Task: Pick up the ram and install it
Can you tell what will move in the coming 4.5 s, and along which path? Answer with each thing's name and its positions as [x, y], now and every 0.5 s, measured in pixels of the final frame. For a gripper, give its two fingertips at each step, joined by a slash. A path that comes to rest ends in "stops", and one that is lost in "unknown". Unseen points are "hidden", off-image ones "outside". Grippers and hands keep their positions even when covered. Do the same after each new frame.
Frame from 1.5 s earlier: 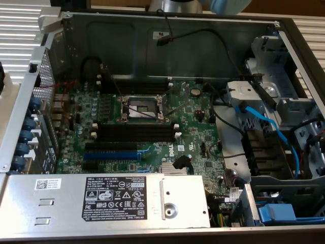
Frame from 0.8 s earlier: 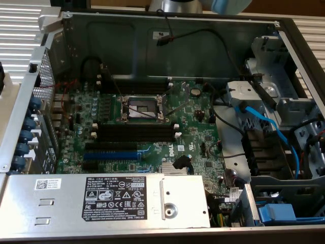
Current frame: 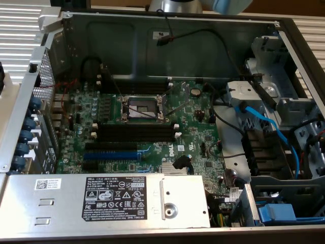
green RAM stick: hidden hidden hidden [3, 31] [10, 26] [17, 22] [25, 19] [35, 19] [45, 20] [52, 20]
gripper: outside outside outside outside outside outside outside [12, 11]/[11, 12] [34, 12]/[34, 13] [57, 13]/[57, 14]

